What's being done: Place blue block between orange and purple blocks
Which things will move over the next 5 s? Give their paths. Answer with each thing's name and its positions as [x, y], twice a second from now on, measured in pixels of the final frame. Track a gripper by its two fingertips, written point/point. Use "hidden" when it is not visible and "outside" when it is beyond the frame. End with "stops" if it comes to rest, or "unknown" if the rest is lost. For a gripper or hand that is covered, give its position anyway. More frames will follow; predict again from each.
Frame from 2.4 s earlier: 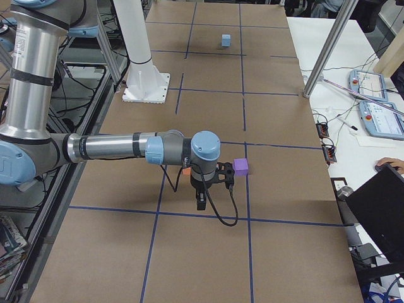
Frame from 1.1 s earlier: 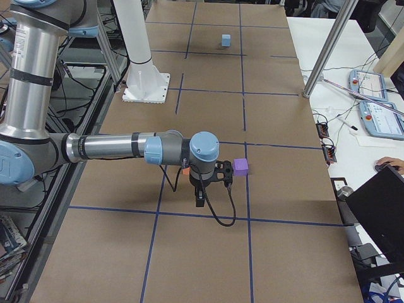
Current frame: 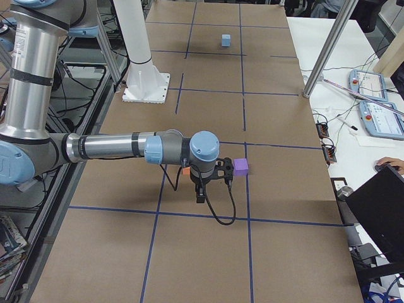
light blue block: [226, 40] [226, 40] [226, 40] [226, 40] [226, 40] [226, 40] [223, 45] [220, 50] [220, 61] [221, 78] [220, 85]
robot's left gripper: [225, 2]/[225, 7] [226, 18]/[225, 23] [227, 29]/[225, 34] [227, 33]/[226, 39] [228, 35]/[227, 42] [227, 37]/[226, 43] [226, 36]/[226, 40] [222, 42]/[222, 46] [220, 60]/[220, 64] [223, 74]/[222, 78] [221, 82]/[220, 86]
robot's right gripper: [199, 177]/[200, 198] [200, 176]/[201, 197] [200, 175]/[201, 197] [200, 175]/[201, 196] [200, 175]/[201, 197] [200, 176]/[201, 197] [200, 176]/[201, 197] [200, 175]/[201, 196] [200, 171]/[202, 192] [200, 167]/[202, 188] [200, 166]/[203, 186]

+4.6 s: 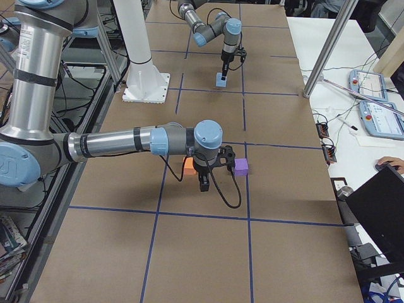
light blue block: [221, 80] [220, 85] [217, 87] [217, 87] [217, 87] [217, 87] [217, 87] [217, 87] [217, 86] [217, 86] [220, 94]
robot's left gripper: [223, 76]/[222, 80] [220, 82]/[220, 87] [218, 84]/[217, 89] [221, 78]/[219, 87] [224, 59]/[223, 67] [223, 41]/[221, 48] [219, 29]/[218, 36] [219, 26]/[218, 33] stops
robot's right gripper: [200, 167]/[203, 188] [200, 165]/[203, 186] [201, 162]/[204, 182] [210, 148]/[214, 168] [221, 112]/[224, 129] [215, 85]/[216, 98] [216, 80]/[217, 90] [220, 78]/[220, 88] [218, 81]/[218, 91] [218, 84]/[217, 91] [221, 84]/[220, 90]

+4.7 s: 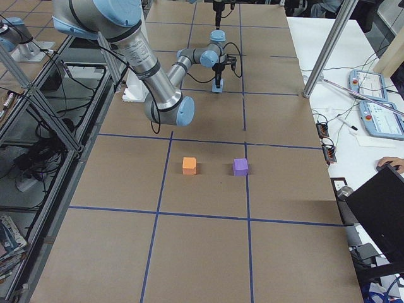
light blue block: [217, 86] [222, 100] [224, 119] [221, 148] [219, 158] [217, 162] [215, 163] stops
robot's right gripper: [219, 83]/[218, 89] [223, 91]/[222, 98] [229, 120]/[228, 128] [222, 144]/[222, 152] [220, 156]/[220, 164] [218, 158]/[218, 167] [215, 160]/[215, 168] [215, 161]/[215, 169] stops

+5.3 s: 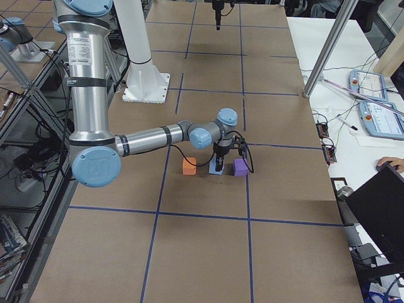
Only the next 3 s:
robot's left gripper: [217, 24]/[217, 31] [217, 24]/[217, 31] [217, 23]/[217, 31] [221, 15]/[219, 23] [228, 1]/[225, 8] outside outside
robot's right gripper: [218, 161]/[217, 171] [218, 157]/[218, 171] [221, 148]/[221, 163] [220, 156]/[220, 174] [209, 169]/[211, 189] [203, 172]/[205, 192] [202, 175]/[204, 195]

